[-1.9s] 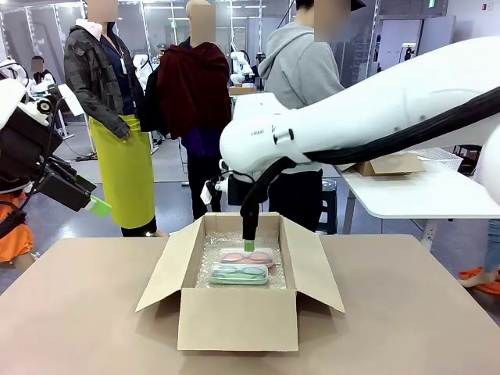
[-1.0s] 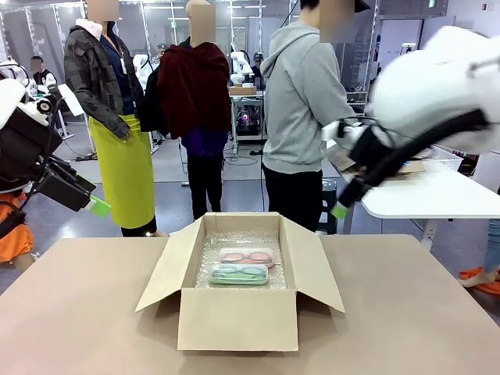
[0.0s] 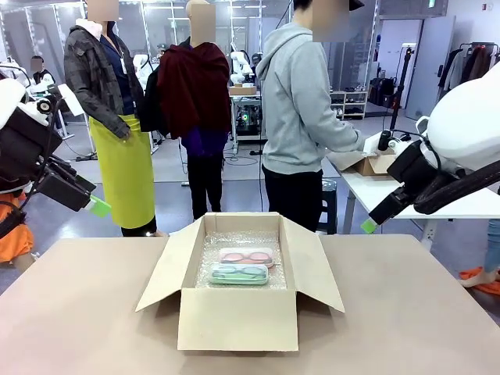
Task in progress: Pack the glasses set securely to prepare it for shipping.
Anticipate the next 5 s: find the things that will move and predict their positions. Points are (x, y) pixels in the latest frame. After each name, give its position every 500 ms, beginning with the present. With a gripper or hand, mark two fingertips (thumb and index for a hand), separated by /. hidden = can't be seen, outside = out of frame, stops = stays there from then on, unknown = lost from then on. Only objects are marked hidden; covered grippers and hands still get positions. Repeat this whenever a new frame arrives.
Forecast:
hand on the left: (380, 151)/(384, 155) (382, 160)/(384, 169) (376, 160)/(382, 166) (374, 161)/(380, 168) (372, 162)/(378, 169) stops
robot's left gripper: (104, 215)/(92, 193) (103, 206)/(90, 195) (110, 215)/(95, 225) (121, 252)/(107, 269) (128, 261)/(115, 278) (130, 260)/(117, 277) (143, 258)/(133, 276) (154, 260)/(147, 279) (162, 266)/(160, 278) (157, 264)/(157, 270) (153, 260)/(153, 261)

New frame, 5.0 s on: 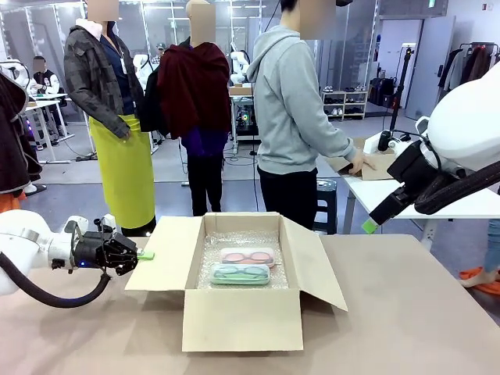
cardboard box packed with glasses cases: (240, 278) (242, 279) (217, 282) (191, 285) (138, 283) (105, 282) (91, 283) stops
empty cardboard box lined with bubble wrap: (373, 159) (373, 159) (373, 159) (373, 159) (373, 159) (372, 160) (371, 158) (365, 150) (362, 135) (352, 133) (324, 174)
green glasses case: (240, 274) (242, 275) (219, 278) (197, 281) (148, 278) (115, 276) (103, 277) stops
pink glasses case: (248, 258) (249, 259) (229, 261) (209, 264) (162, 261) (130, 260) (119, 261) stops
hand on the left: (370, 162)/(376, 170) (370, 162)/(376, 170) (370, 162)/(376, 170) (370, 162)/(376, 170) (369, 162)/(375, 170) (368, 162)/(373, 172) (364, 160)/(366, 172) (363, 146)/(364, 157) (369, 129)/(359, 138) (341, 133)/(329, 143) (270, 156)/(262, 170)
hand on the right: outside outside outside outside outside outside outside (350, 127)/(356, 132) outside (351, 116)/(359, 117) (335, 154)/(345, 156)
robot's left gripper: (153, 260)/(153, 261) (154, 261)/(154, 261) (153, 261)/(153, 261) (114, 260)/(114, 260) (47, 256)/(47, 256) (4, 264)/(5, 265) outside outside outside outside outside

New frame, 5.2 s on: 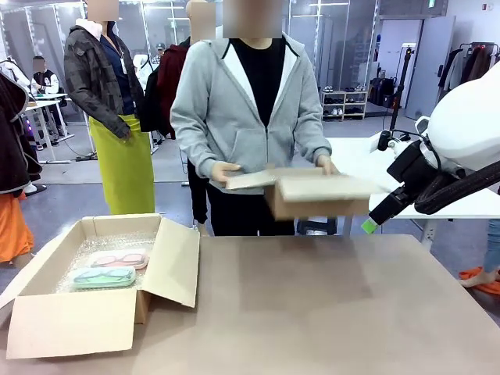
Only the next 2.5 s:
empty cardboard box lined with bubble wrap: (311, 193) (284, 225) (257, 258) (241, 277) stops
hand on the left: (240, 166)/(233, 181) (223, 184)/(215, 194) (206, 202)/(197, 208) (212, 210)/(204, 213) (255, 202)/(248, 207) (297, 195)/(292, 201)
hand on the right: (327, 173)/(337, 175) (311, 186)/(319, 192) (295, 199)/(301, 210) (285, 206)/(290, 220) outside outside
robot's left gripper: outside (28, 189)/(18, 181) (40, 203)/(30, 193) stops

